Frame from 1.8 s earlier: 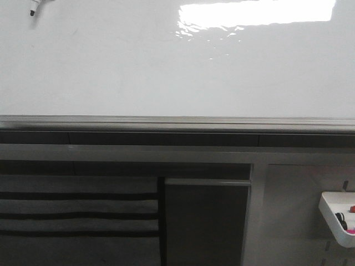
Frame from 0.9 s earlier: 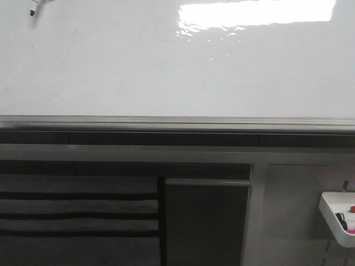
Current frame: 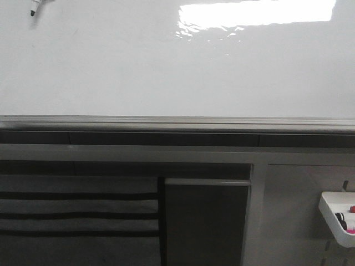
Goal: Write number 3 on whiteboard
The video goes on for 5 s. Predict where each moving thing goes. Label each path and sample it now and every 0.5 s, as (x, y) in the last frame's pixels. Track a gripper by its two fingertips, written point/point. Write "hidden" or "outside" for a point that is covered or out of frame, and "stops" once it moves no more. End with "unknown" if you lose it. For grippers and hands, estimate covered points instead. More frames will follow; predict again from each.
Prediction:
black-tip marker with taped red magnet: (35, 6) (35, 6) (35, 6) (35, 6) (35, 6) (35, 6) (35, 6) (35, 5) (34, 4) hidden (27, 1)
left gripper: outside outside outside outside outside outside outside (58, 4)/(33, 0) (50, 2)/(42, 0) outside (64, 8)/(71, 2)

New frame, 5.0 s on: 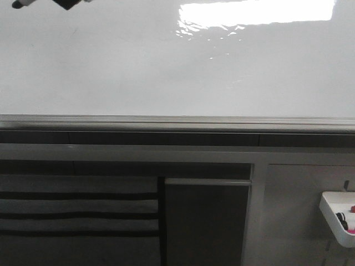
black-tip marker with taped red magnet: (30, 1) (41, 1) (52, 1) (80, 2) (154, 2) (321, 20) (292, 22) (264, 24) (249, 40) (217, 67) (180, 39)
left gripper: (68, 8)/(75, 2) (73, 10)/(80, 3) (77, 12)/(86, 4) outside outside outside outside outside outside outside (3, 17)/(8, 6)
right gripper: outside outside outside outside outside (341, 7)/(350, 17) (306, 10)/(317, 18) (270, 14)/(283, 19) (251, 31)/(266, 34) (218, 58)/(234, 60) (194, 27)/(207, 31)

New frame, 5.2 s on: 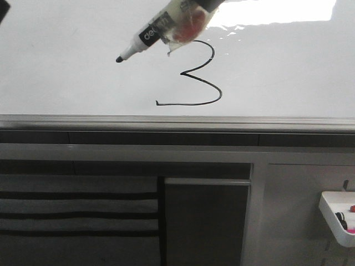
black-tip marker with taped red magnet: (179, 18) (179, 20) (177, 21) (159, 22) (75, 28) (57, 34) stops
left gripper: (3, 17)/(8, 6) (129, 62)/(137, 31) (155, 63)/(165, 43) (142, 62)/(151, 41) (76, 56)/(81, 25) (62, 60)/(69, 29) (53, 19)/(33, 11) outside outside outside outside

